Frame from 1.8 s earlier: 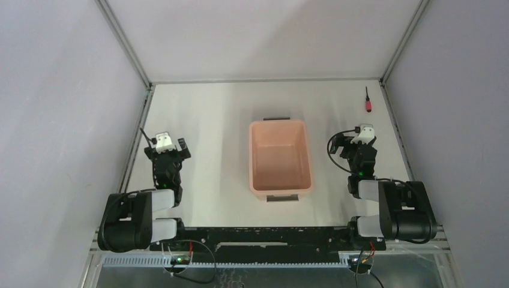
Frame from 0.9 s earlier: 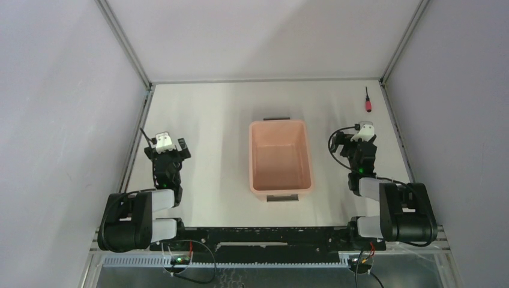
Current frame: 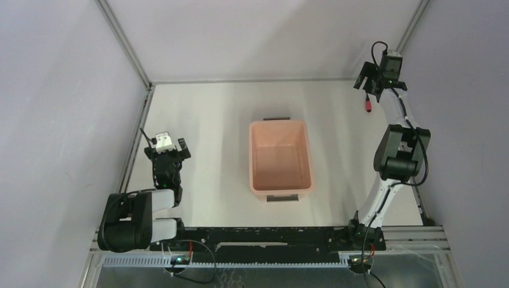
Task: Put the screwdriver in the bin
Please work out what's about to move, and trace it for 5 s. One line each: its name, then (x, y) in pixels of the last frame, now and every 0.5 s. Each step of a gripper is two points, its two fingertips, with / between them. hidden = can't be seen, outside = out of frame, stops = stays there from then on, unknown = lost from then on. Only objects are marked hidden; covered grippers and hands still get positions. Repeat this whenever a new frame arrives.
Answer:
red-handled screwdriver: (367, 99) (367, 99) (367, 99) (367, 99) (366, 99) (363, 100) (361, 94) (358, 79) (311, 103) (279, 141) (270, 166)
right gripper: (355, 88)/(367, 91) (359, 95)/(369, 99) (364, 98)/(373, 106) (365, 100)/(374, 110) (362, 103)/(368, 109) (359, 105)/(363, 110) (357, 99)/(361, 103) (352, 87)/(357, 92) (307, 116)/(314, 118) (276, 152)/(284, 153) (266, 172)/(275, 173)

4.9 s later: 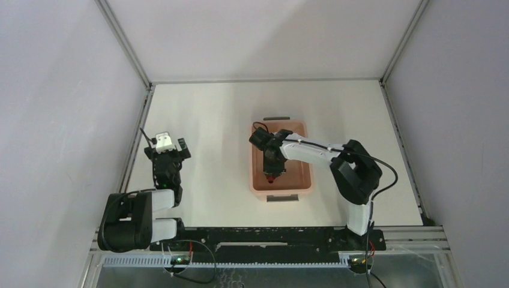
right gripper: (266, 174)/(274, 175) (265, 159)/(277, 160) (284, 116)/(298, 118) (324, 77)/(339, 79) (344, 109)/(357, 112) (341, 140)/(354, 143) (340, 137)/(353, 140) (339, 134)/(351, 138) (341, 133)/(353, 138) (340, 136)/(352, 141) (340, 138)/(352, 143)

